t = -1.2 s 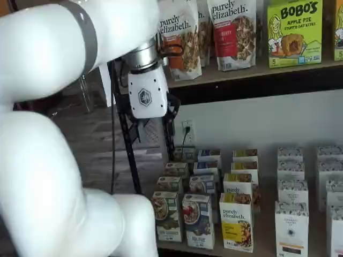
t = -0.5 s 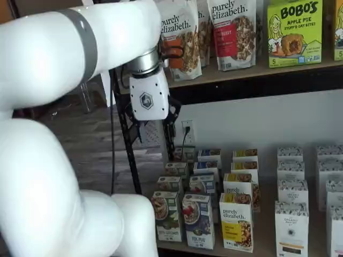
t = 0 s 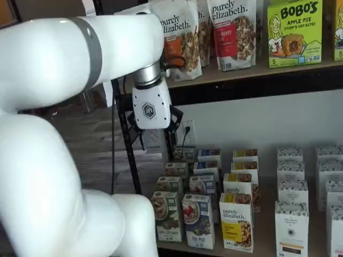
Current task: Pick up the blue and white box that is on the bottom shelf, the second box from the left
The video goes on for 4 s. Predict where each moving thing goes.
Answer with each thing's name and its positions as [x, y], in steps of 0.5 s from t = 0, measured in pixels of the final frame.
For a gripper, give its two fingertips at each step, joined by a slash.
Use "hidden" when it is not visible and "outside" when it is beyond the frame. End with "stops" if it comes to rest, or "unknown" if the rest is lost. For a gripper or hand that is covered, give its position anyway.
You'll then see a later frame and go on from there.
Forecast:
gripper: [147, 145]/[173, 144] [151, 153]/[177, 151] [155, 161]/[180, 161] [159, 172]/[183, 172] [160, 180]/[184, 180] [164, 188]/[186, 188] [169, 196]/[191, 197] stops

